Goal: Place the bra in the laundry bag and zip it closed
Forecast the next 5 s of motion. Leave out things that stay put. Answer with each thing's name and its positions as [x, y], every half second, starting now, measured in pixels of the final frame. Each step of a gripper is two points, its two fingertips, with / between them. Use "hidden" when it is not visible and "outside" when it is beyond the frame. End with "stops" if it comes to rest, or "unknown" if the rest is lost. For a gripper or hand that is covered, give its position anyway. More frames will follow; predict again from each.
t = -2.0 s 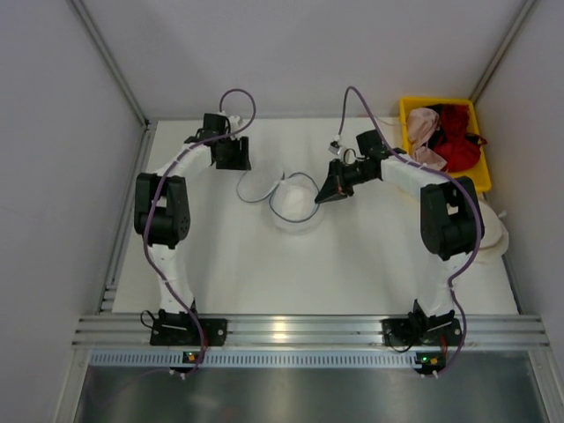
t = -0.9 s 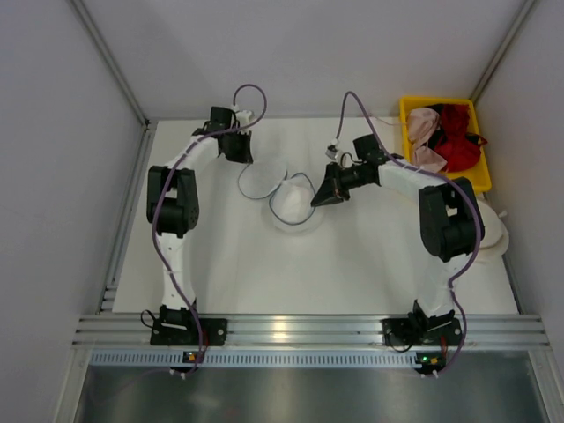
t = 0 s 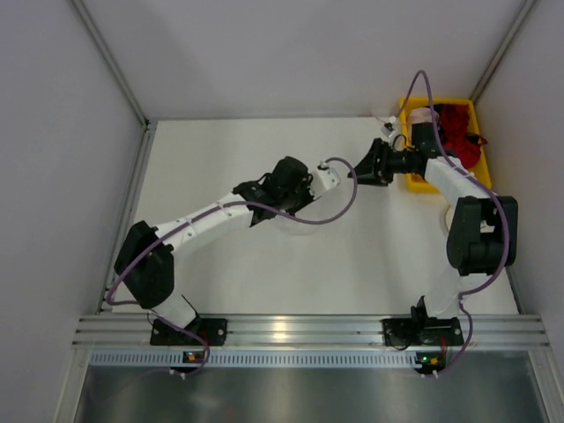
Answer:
white mesh laundry bag: [296, 208] [297, 219] [295, 218] [296, 214] [296, 211] [297, 208] [298, 208] [297, 209] [296, 209] [296, 207] [295, 202]
robot's left gripper: [302, 198]/[302, 198] [286, 245]/[286, 245] [269, 226]/[269, 226] [275, 199]/[275, 199] [281, 187]/[279, 192] [278, 168]/[275, 187] [312, 215]/[304, 227] [303, 223]/[295, 233] [302, 220]/[296, 228] [299, 222]/[299, 222] [291, 230]/[291, 230]
robot's right gripper: [348, 176]/[355, 182] [352, 183]/[360, 186] [329, 179]/[337, 179] [313, 187]/[319, 190] [314, 197]/[314, 197] [311, 196]/[311, 196] [309, 195]/[309, 195] [309, 196]/[309, 196] [307, 196]/[307, 196] [306, 195]/[306, 195] [305, 185]/[305, 185]

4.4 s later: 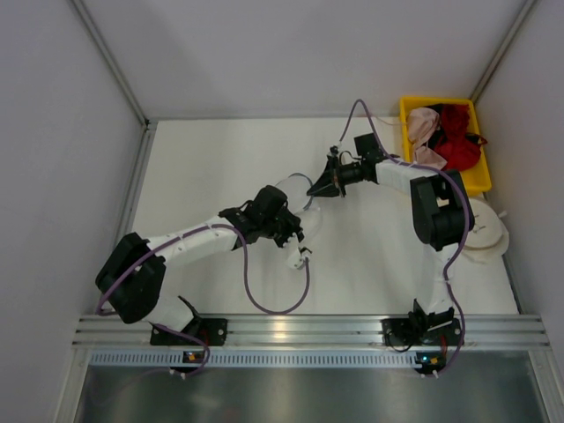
white mesh laundry bag: [296, 208] [295, 202] [294, 200] [293, 199] [296, 199] [298, 203] [300, 198] [300, 194] [297, 186] [298, 188] [304, 188]
robot's left gripper: [299, 221]/[299, 221] [292, 227]/[292, 227] [295, 230]/[295, 230] [287, 208]/[292, 228] [284, 236]/[295, 244] [285, 220]/[298, 221] [288, 206]/[299, 207] [292, 204]/[292, 204] [280, 203]/[280, 203] [294, 202]/[294, 202] [303, 205]/[303, 205]
robot's right gripper: [306, 195]/[306, 195] [305, 185]/[305, 185] [311, 180]/[313, 182] [317, 185]/[326, 194] [311, 192]/[317, 199] [309, 208]/[309, 208] [307, 186]/[307, 186] [308, 187]/[308, 187] [309, 171]/[311, 174] [324, 179]/[333, 187] [308, 194]/[310, 196]

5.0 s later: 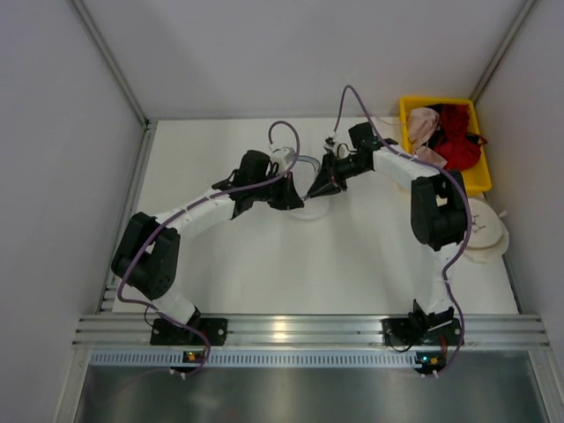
white mesh laundry bag: [305, 188] [298, 184] [296, 187] [303, 187] [307, 189] [303, 188] [301, 186] [306, 182] [298, 181] [296, 181] [304, 177]
robot's left gripper: [303, 205]/[303, 205] [277, 206]/[277, 206] [288, 205]/[288, 205] [316, 202]/[316, 202] [311, 206]/[311, 206] [279, 209]/[279, 209] [297, 205]/[297, 205] [317, 203]/[317, 203] [303, 202]/[303, 202] [286, 206]/[286, 206] [306, 197]/[306, 197]
robot's right gripper: [308, 195]/[309, 196] [319, 182]/[319, 182] [320, 173]/[329, 177] [317, 186]/[325, 192] [315, 191]/[315, 191] [314, 182]/[314, 182] [315, 173]/[328, 178] [318, 185]/[327, 191] [315, 185]/[315, 185] [316, 174]/[319, 175] [323, 180]/[336, 186]

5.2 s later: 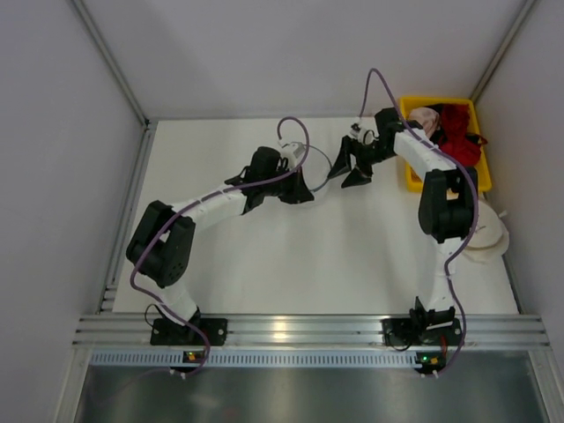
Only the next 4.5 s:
white mesh laundry bag: [308, 175] [306, 176] [303, 177] [302, 176] [306, 176] [308, 176] [286, 164] [235, 137] [233, 138] [230, 138]
robot's left gripper: [313, 198]/[313, 198] [321, 198]/[321, 198] [299, 202]/[299, 202] [280, 192]/[280, 192] [262, 185]/[282, 185] [281, 169]/[294, 166] [280, 155]/[280, 155] [217, 132]/[217, 131] [188, 129]/[208, 122] [173, 134]/[200, 138]
robot's right gripper: [328, 178]/[341, 186] [318, 182]/[323, 187] [320, 186]/[320, 186] [321, 185]/[321, 185] [328, 183]/[328, 183] [329, 188]/[329, 188] [330, 170]/[342, 178] [344, 160]/[361, 164] [357, 151]/[378, 146] [373, 157]/[399, 144]

